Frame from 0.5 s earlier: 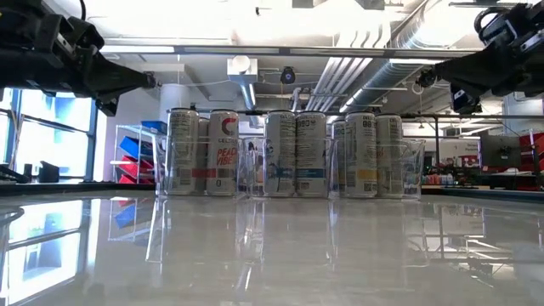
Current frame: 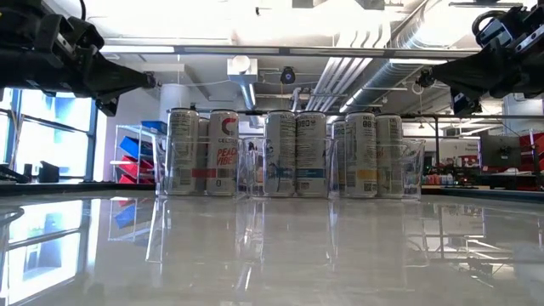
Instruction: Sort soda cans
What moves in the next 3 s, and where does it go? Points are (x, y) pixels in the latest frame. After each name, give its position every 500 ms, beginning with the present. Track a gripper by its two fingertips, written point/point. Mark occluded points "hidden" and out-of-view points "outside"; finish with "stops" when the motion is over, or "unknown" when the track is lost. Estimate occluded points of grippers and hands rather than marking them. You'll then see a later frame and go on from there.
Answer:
robot's left gripper: (148, 81)/(148, 81) (140, 58)/(140, 58) (137, 49)/(137, 49) (130, 41)/(130, 41) (120, 33)/(120, 33) stops

